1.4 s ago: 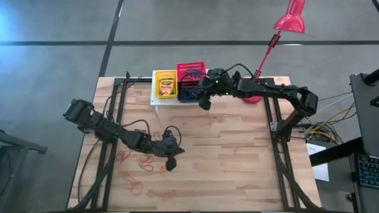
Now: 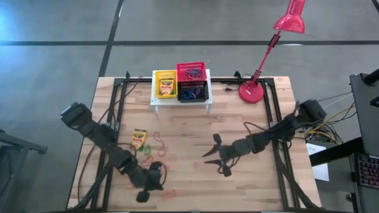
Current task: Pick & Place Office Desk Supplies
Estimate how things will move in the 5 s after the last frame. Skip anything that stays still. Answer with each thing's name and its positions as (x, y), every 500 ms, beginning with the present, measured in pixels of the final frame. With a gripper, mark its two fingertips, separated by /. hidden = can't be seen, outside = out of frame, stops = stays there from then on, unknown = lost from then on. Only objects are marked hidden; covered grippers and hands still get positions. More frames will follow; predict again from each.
orange-red rubber band: (169, 195) (169, 194) (168, 194) (168, 194) (185, 131) (188, 89) (188, 73) stops
robot's left gripper: (163, 189)/(163, 189) (167, 190)/(165, 197) (171, 186)/(170, 192) (172, 177)/(172, 177) (187, 122)/(187, 122) (186, 65)/(186, 65) (185, 65)/(185, 66) (182, 65)/(186, 69) (178, 69)/(182, 73) (168, 125)/(169, 129) (166, 167)/(166, 172)
robot's right gripper: (204, 162)/(203, 157) (198, 162)/(197, 157) (198, 162)/(197, 157) (198, 162)/(197, 157) (199, 162)/(198, 157) (199, 162)/(198, 157) (198, 161)/(197, 157) (198, 161)/(197, 157) (198, 161)/(197, 157) stops

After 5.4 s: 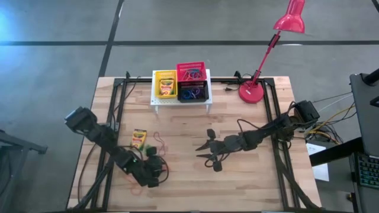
small red rubber band: (165, 169) (165, 170) hidden hidden hidden hidden (182, 74) stops
long dark red rubber band: (159, 144) (159, 144) (159, 144) (159, 144) (159, 144) (159, 144) (159, 144) (159, 144) (159, 144) (161, 145) (167, 150)
robot's left gripper: (165, 164)/(166, 170) (170, 168)/(170, 168) (195, 151)/(195, 152) (205, 87)/(205, 87) (190, 68)/(191, 69) (180, 68)/(184, 73) (163, 110)/(165, 116) (160, 143)/(160, 148) (162, 141)/(164, 149) (164, 146)/(164, 147) (180, 152)/(180, 152)
robot's right gripper: (196, 156)/(196, 151) (196, 156)/(196, 151) (199, 160)/(198, 155) (206, 165)/(205, 161) (204, 161)/(204, 157) (203, 160)/(203, 155) (203, 159)/(203, 155) (201, 155)/(202, 151) (201, 154)/(201, 150) stops

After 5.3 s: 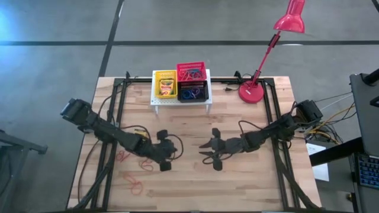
long dark red rubber band: (171, 153) (170, 152) (168, 152) (175, 150) (185, 147) (191, 145) (195, 143) (196, 143) (197, 144) hidden hidden
robot's left gripper: (177, 150)/(177, 150) (165, 143)/(167, 149) (165, 146)/(165, 146) (177, 148)/(177, 148) (190, 146)/(190, 146) (193, 143)/(193, 143) (194, 141)/(194, 141) (195, 140)/(195, 143) (180, 135)/(182, 143) (179, 142)/(181, 148) (181, 144)/(183, 149)
robot's right gripper: (199, 153)/(199, 148) (199, 153)/(199, 148) (199, 153)/(199, 148) (199, 152)/(199, 148) (197, 151)/(197, 144) (193, 149)/(193, 141) (192, 146)/(192, 141) (192, 143)/(192, 143) (195, 145)/(195, 145) (182, 120)/(182, 120) (186, 69)/(186, 69)

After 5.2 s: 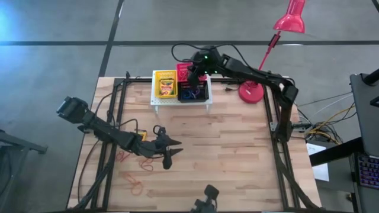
yellow crayon box: (139, 140) (139, 140) (139, 140) (139, 140) (139, 140) (139, 140) (146, 141) (168, 143) stops
green rubber band: hidden hidden hidden hidden hidden (147, 150) (152, 151) (168, 157) hidden hidden hidden
robot's left gripper: (182, 144)/(183, 149) (181, 144)/(183, 150) (182, 144)/(183, 150) (181, 146)/(182, 152) (165, 151)/(167, 154) (138, 145)/(138, 145) (143, 140)/(143, 140) (175, 144)/(175, 145) (170, 149)/(170, 149) (157, 153)/(157, 153) (161, 150)/(161, 150)
robot's right gripper: (188, 70)/(188, 70) (192, 70)/(194, 68) (193, 75)/(196, 70) (194, 125)/(194, 120) (197, 150)/(197, 146) (193, 150)/(193, 146) (192, 150)/(192, 146) (192, 149)/(192, 147) (191, 145)/(191, 141) (179, 144)/(180, 138) (175, 142)/(176, 137)

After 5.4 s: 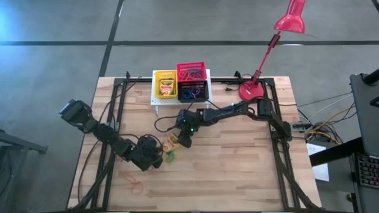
yellow crayon box: (171, 143) (172, 144) (176, 145) (178, 146) (179, 145) (180, 145) (186, 147) (187, 148) (185, 147) (184, 146) (182, 147)
robot's left gripper: (162, 149)/(162, 149) (162, 149)/(162, 149) (165, 144)/(166, 146) (166, 135)/(171, 145) (175, 141)/(178, 151) (177, 145)/(177, 146) (180, 149)/(180, 151) (180, 149)/(180, 151) (180, 146)/(181, 153) (181, 146)/(182, 149) (183, 150)/(183, 152)
robot's right gripper: (178, 143)/(178, 140) (181, 139)/(181, 139) (181, 139)/(181, 139) (180, 140)/(180, 140) (180, 141)/(180, 141) (182, 145)/(182, 141) (192, 148)/(192, 140) (189, 149)/(188, 144) (188, 146)/(188, 145) (187, 145)/(187, 145) (194, 143)/(193, 139)

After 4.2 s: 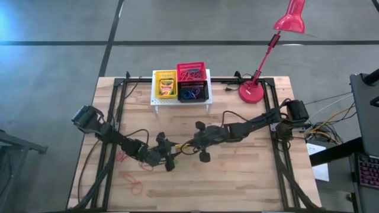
yellow crayon box: (184, 146) (184, 147) (181, 148) (171, 101) (163, 67) (163, 72) (163, 77) (165, 78) stops
robot's left gripper: (179, 145)/(182, 152) (182, 147)/(182, 148) (181, 149)/(181, 151) (171, 102)/(171, 103) (163, 73)/(164, 74) (166, 83)/(166, 83) (165, 85)/(166, 86) (163, 80)/(166, 84) (165, 81)/(165, 81) (164, 85)/(164, 86) (164, 81)/(166, 83)
robot's right gripper: (187, 145)/(187, 145) (187, 146)/(187, 146) (201, 142)/(201, 138) (206, 149)/(206, 146) (202, 150)/(202, 147) (197, 152)/(197, 149) stops

